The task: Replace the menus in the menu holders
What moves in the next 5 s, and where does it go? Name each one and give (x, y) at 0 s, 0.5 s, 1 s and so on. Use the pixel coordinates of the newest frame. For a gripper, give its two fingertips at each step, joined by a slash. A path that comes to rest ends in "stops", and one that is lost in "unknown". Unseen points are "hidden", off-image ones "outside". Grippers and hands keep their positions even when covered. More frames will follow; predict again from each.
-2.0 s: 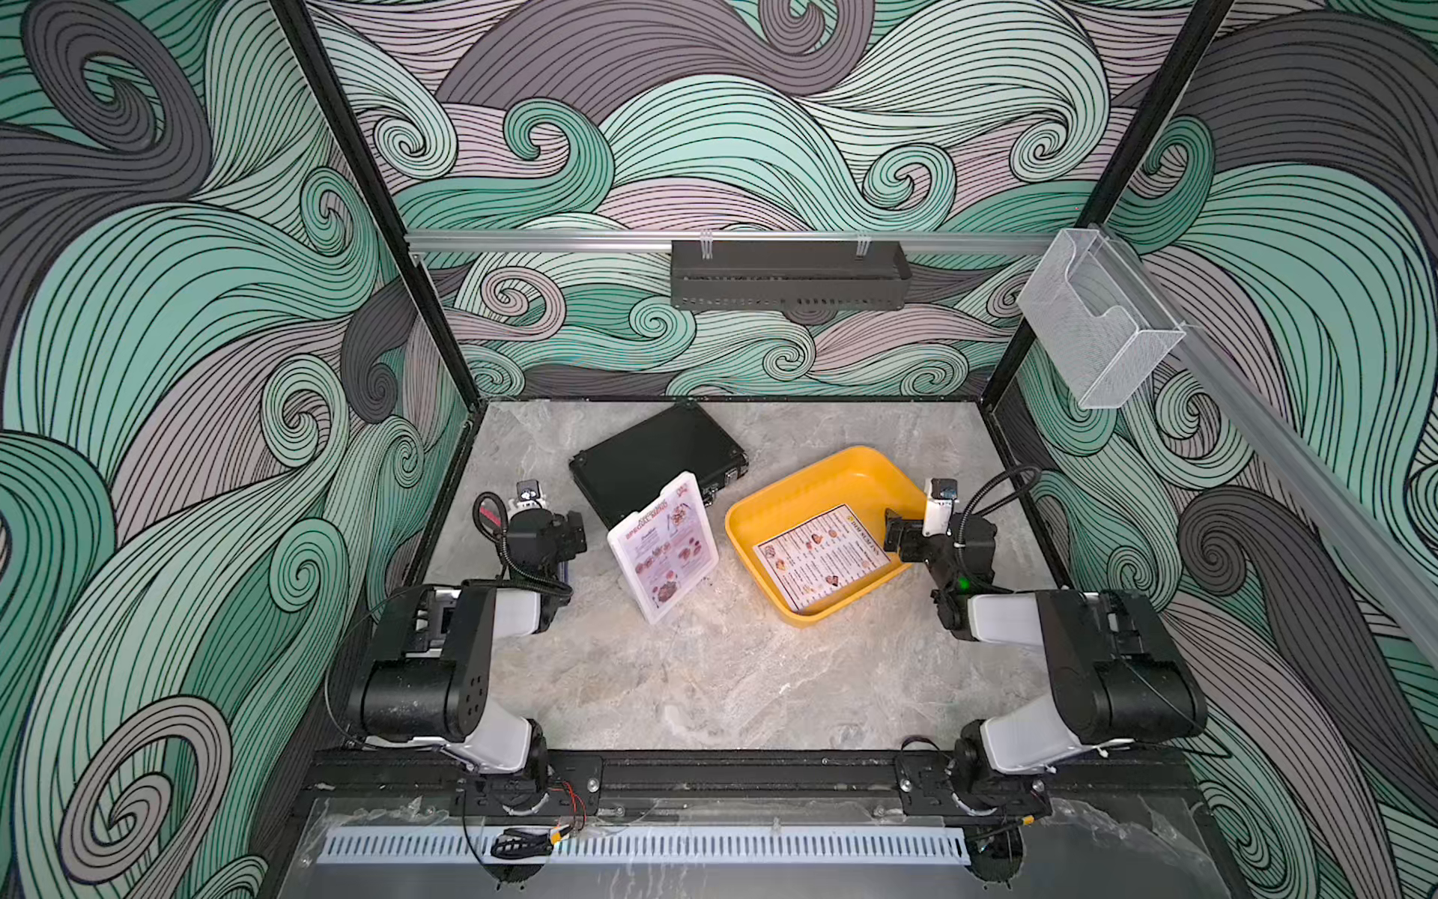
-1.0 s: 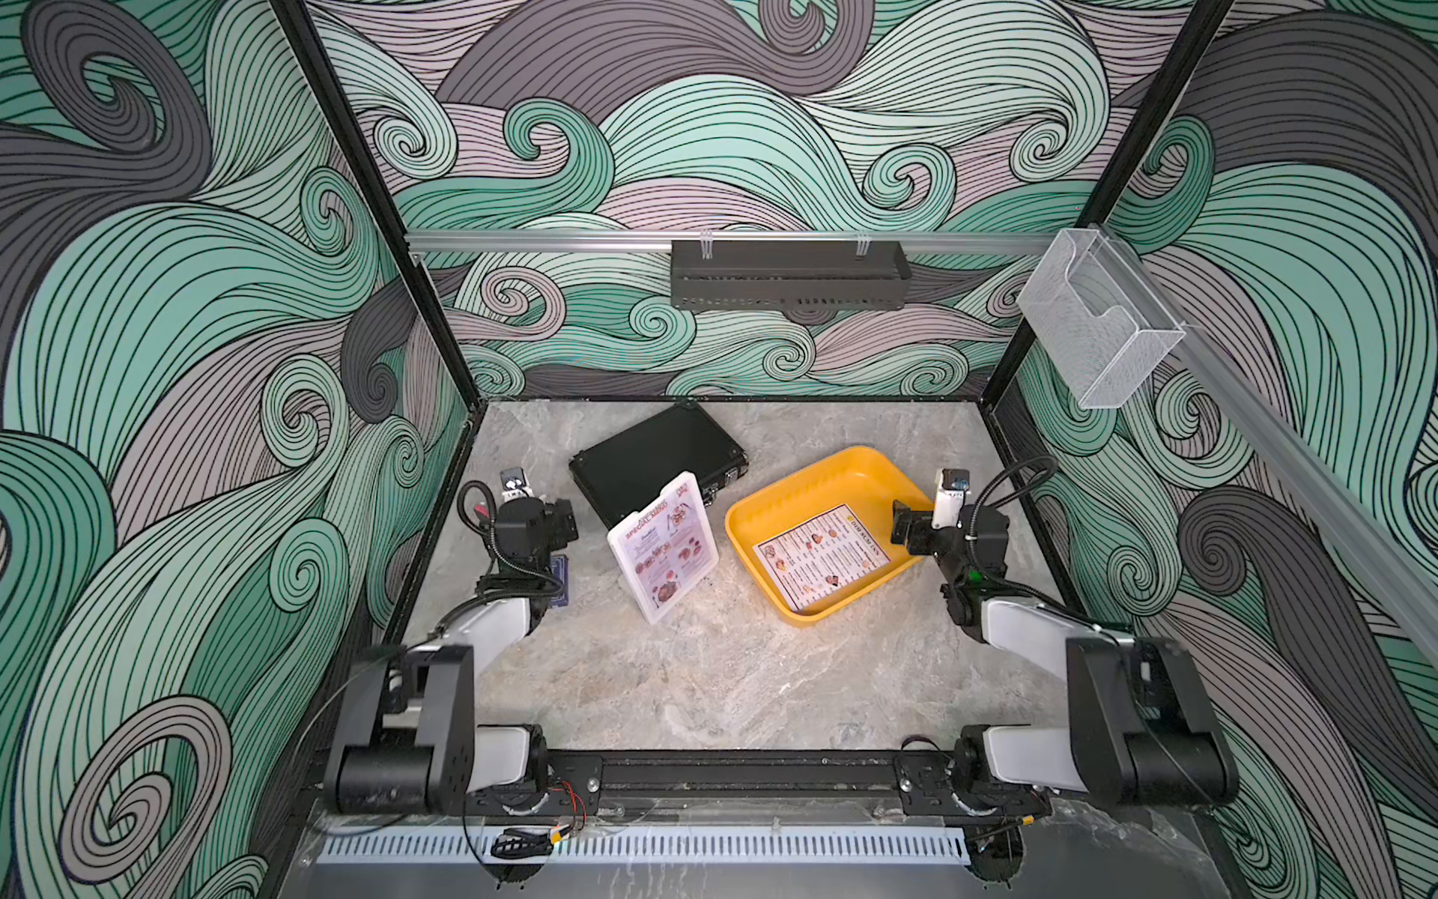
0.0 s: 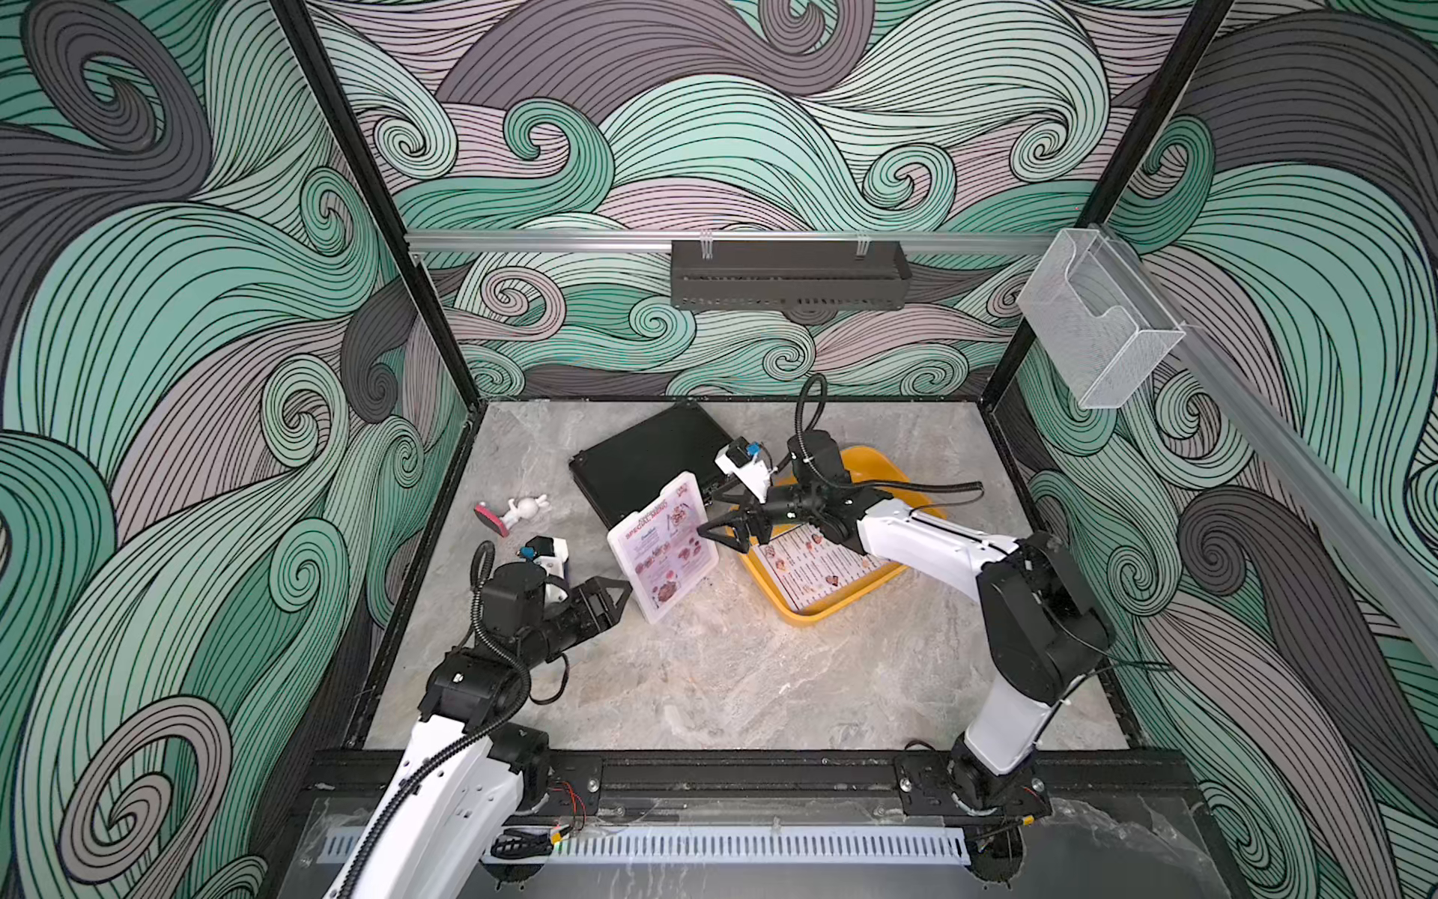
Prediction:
clear menu holder: (663, 546) (659, 547) (645, 555) (647, 559) (657, 575) stops
pink special menu sheet: (663, 546) (662, 547) (647, 555) (649, 559) (657, 575) stops
robot's left gripper: (603, 603)/(630, 588) (619, 584)/(639, 571) (589, 566)/(610, 556) (581, 562)/(596, 555) (610, 555)/(626, 549) (613, 552)/(629, 548) (627, 568)/(643, 564) stops
robot's right gripper: (700, 530)/(714, 496) (683, 524)/(693, 495) (694, 546)/(704, 515) (677, 553)/(685, 529) (686, 597)/(691, 571) (706, 551)/(717, 545) (668, 532)/(680, 530) (661, 536)/(671, 534) (654, 540)/(662, 539) (660, 527)/(670, 525) (674, 536)/(691, 528)

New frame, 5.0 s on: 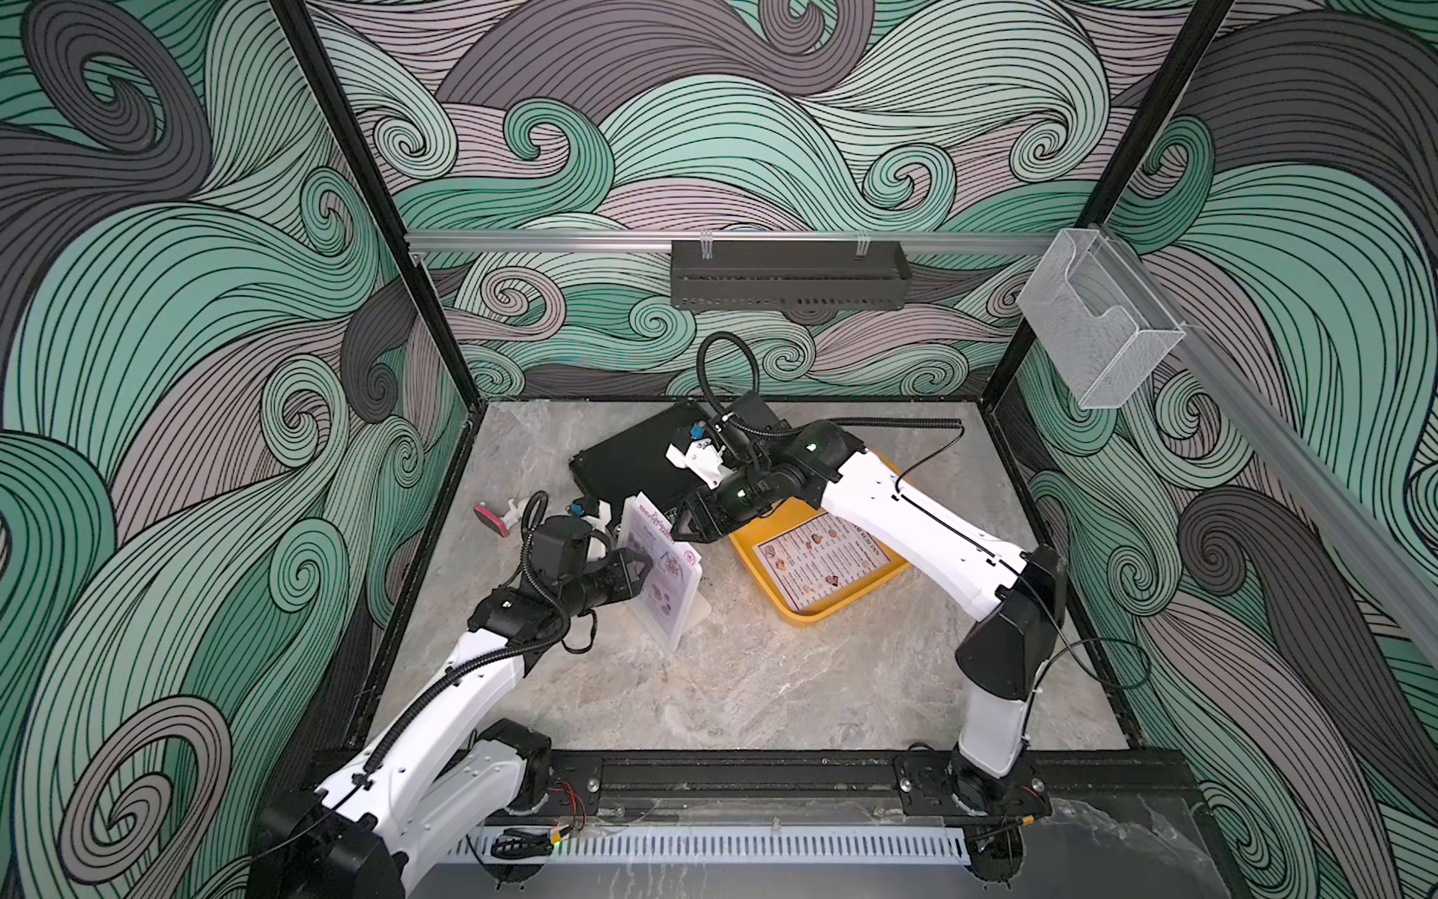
pink special menu sheet: (661, 571) (661, 571) (661, 562) (661, 562) (661, 557) (662, 548) (663, 544) (663, 528) (705, 488) (756, 546) (722, 638)
robot's left gripper: (636, 567)/(652, 563) (636, 567)/(651, 563) (635, 565)/(650, 561) (634, 565)/(649, 561) (633, 564)/(649, 560) (633, 567)/(649, 563) (633, 569)/(648, 565) (633, 576)/(649, 571) (654, 600)/(668, 595) (672, 569)/(690, 564) (511, 487)/(548, 468)
robot's right gripper: (674, 536)/(691, 528) (674, 536)/(676, 535) (673, 523)/(682, 518) (672, 536)/(686, 528) (675, 534)/(675, 533) (684, 541)/(714, 524) (685, 546)/(705, 541) (686, 521)/(686, 520) (732, 475)/(732, 475) (813, 557)/(813, 556) (701, 706)/(701, 705)

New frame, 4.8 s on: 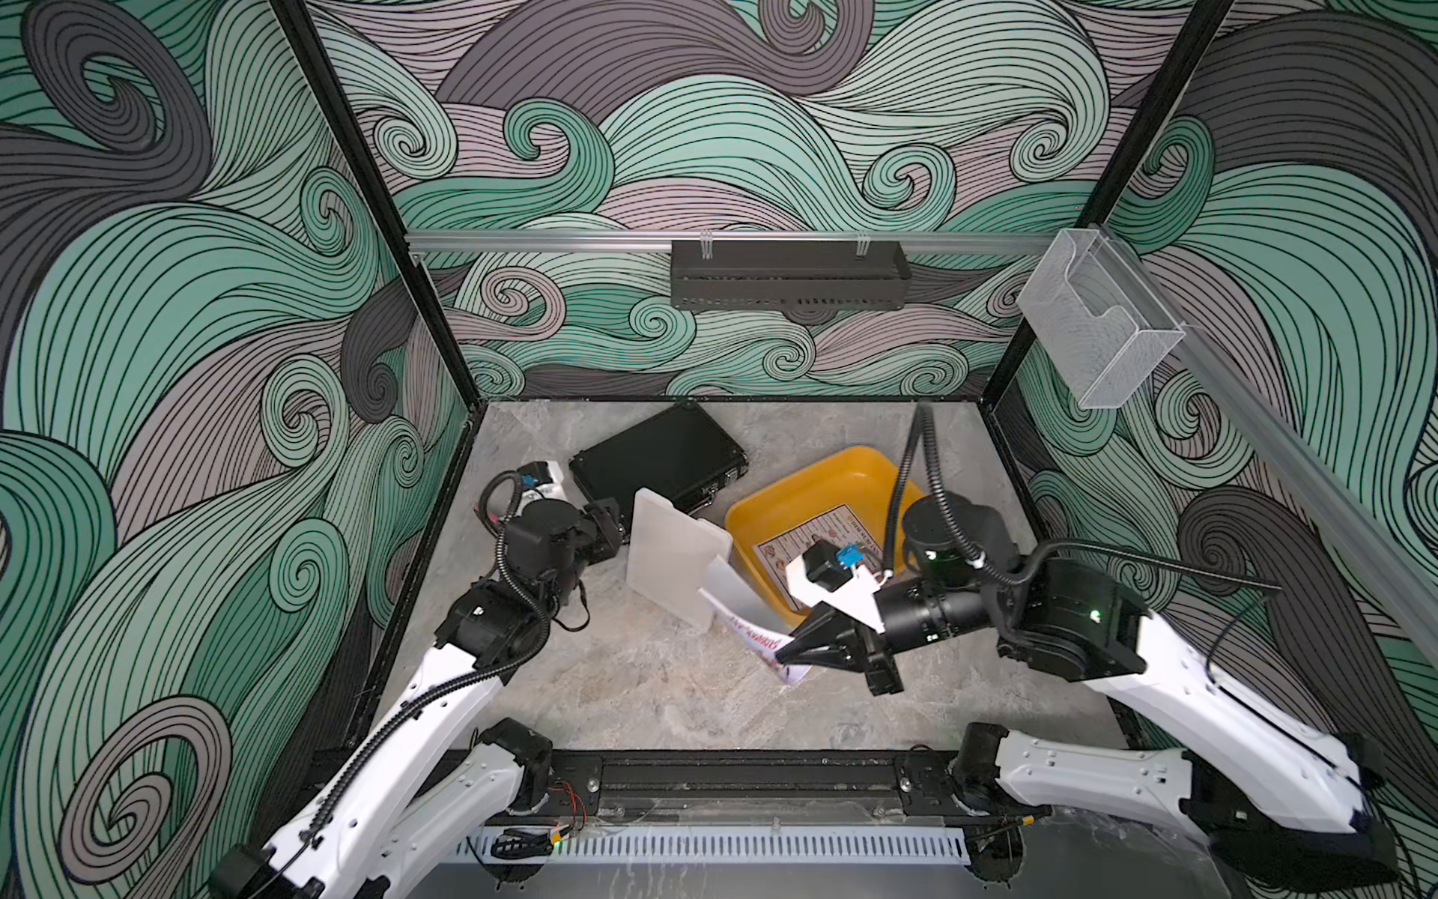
pink special menu sheet: (757, 627) (668, 655) (580, 683) (575, 670) stops
yellow tray: (836, 533) (836, 533) (836, 533) (836, 533) (836, 533) (836, 533) (836, 533) (838, 533) (856, 539) (870, 544) (870, 544)
robot's left gripper: (584, 514)/(614, 503) (459, 482)/(505, 457) (456, 508)/(503, 484) (466, 513)/(513, 489) (481, 504)/(525, 482) (602, 452)/(639, 441) (749, 509)/(794, 510) (753, 535)/(814, 541) (750, 545)/(809, 552) (745, 549)/(791, 551) (761, 560)/(804, 559)
robot's right gripper: (776, 654)/(775, 653) (610, 683)/(610, 683) (602, 632)/(603, 631) (592, 618)/(597, 605) (596, 595)/(611, 557) (781, 510)/(814, 491) (830, 516)/(868, 518) (888, 524)/(930, 534) (928, 554)/(970, 571) (878, 541)/(915, 555) (844, 541)/(874, 554)

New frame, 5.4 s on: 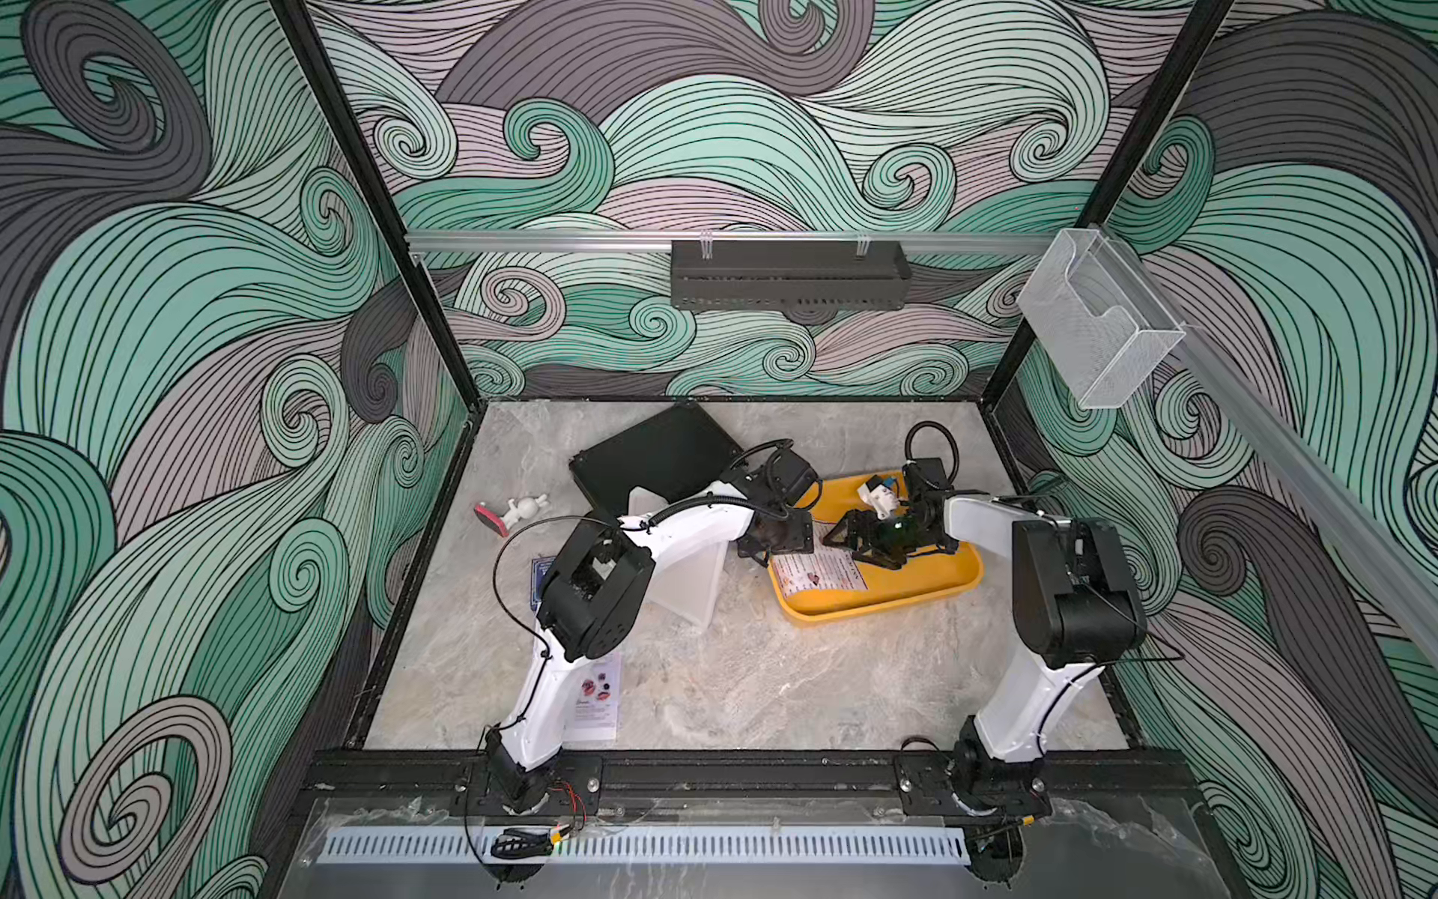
white menu sheet with rows of text: (816, 557) (807, 552) (815, 545) (835, 516) (826, 498) (806, 494) (796, 488) (789, 478) (781, 464) (765, 444) (762, 444)
robot's left gripper: (762, 547)/(807, 544) (762, 541)/(798, 538) (764, 535)/(801, 533) (759, 485)/(803, 484) (721, 472)/(763, 459) (767, 481)/(782, 456) (763, 477)/(770, 464) (775, 468)/(776, 467) (768, 438)/(769, 437) (764, 413)/(765, 411) (753, 419)/(754, 417)
robot's right gripper: (825, 544)/(853, 558) (806, 536)/(832, 558) (810, 543)/(824, 558) (835, 511)/(841, 521) (834, 485)/(836, 489) (816, 492)/(812, 494) (809, 496)/(810, 501) (811, 491)/(818, 502) (877, 479)/(887, 514) (811, 468)/(792, 519) (810, 441)/(778, 481)

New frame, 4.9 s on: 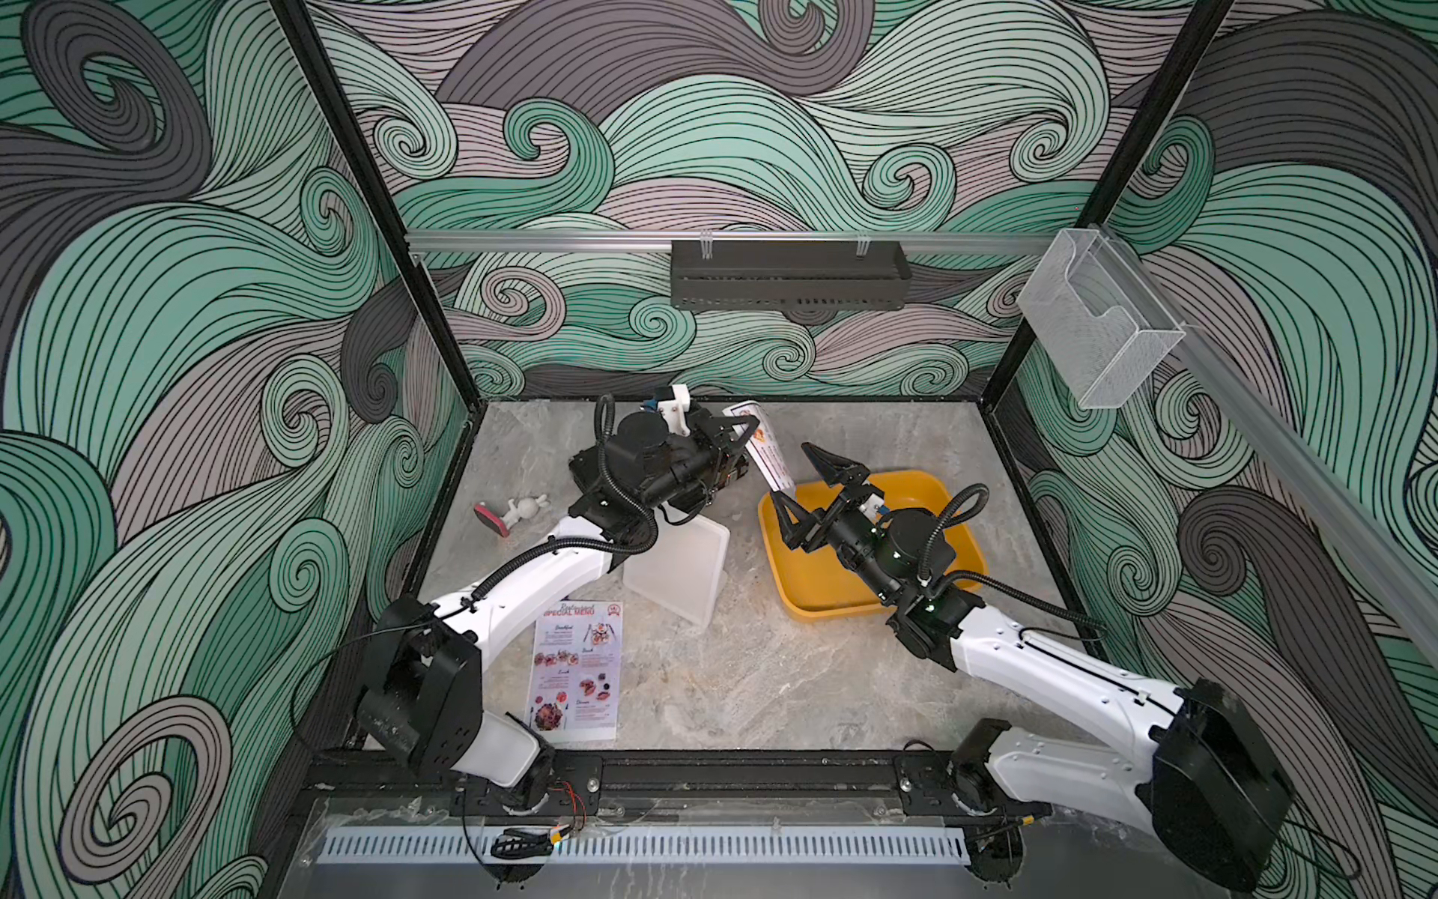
white menu sheet with rows of text: (762, 447) (762, 429) (754, 439) (756, 442) (766, 451) (775, 472) (770, 482) (755, 474) (742, 472) (753, 484) (758, 498)
robot's left gripper: (757, 423)/(758, 421) (748, 416)/(748, 415) (739, 417)/(740, 416) (733, 421)/(734, 419) (684, 482)/(693, 459) (629, 566)/(645, 552) (651, 540)/(670, 530) (653, 544)/(671, 536) stops
robot's right gripper: (804, 445)/(774, 489) (807, 429)/(778, 459) (806, 427)/(784, 448) (787, 434)/(784, 437) (798, 444)/(798, 444) (777, 483)/(777, 483) (783, 487)/(784, 487) (766, 474)/(766, 474) (747, 467)/(747, 467) (765, 484)/(766, 484) (764, 498)/(765, 498)

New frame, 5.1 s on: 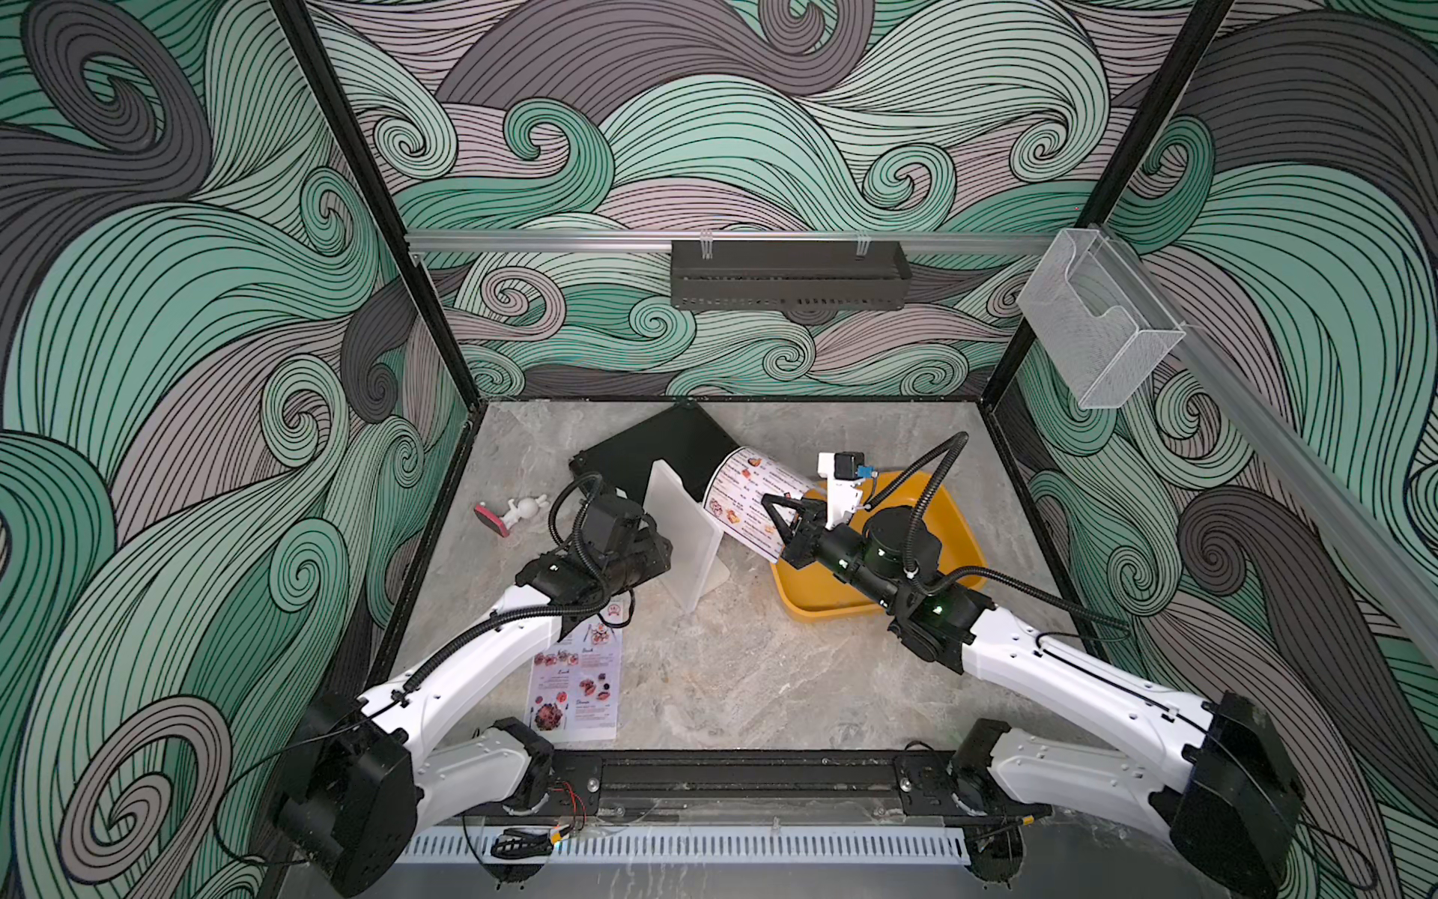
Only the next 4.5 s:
white menu sheet with rows of text: (759, 501) (746, 506) (725, 485) (712, 480) stops
robot's right gripper: (764, 499)/(765, 499) (750, 498)/(750, 498) (725, 488)/(725, 488) (714, 478)/(714, 478) (706, 473)/(707, 472) (697, 482)/(697, 482) (701, 477)/(713, 471) (700, 496)/(711, 490) (710, 457)/(717, 454) (711, 479)/(711, 478)

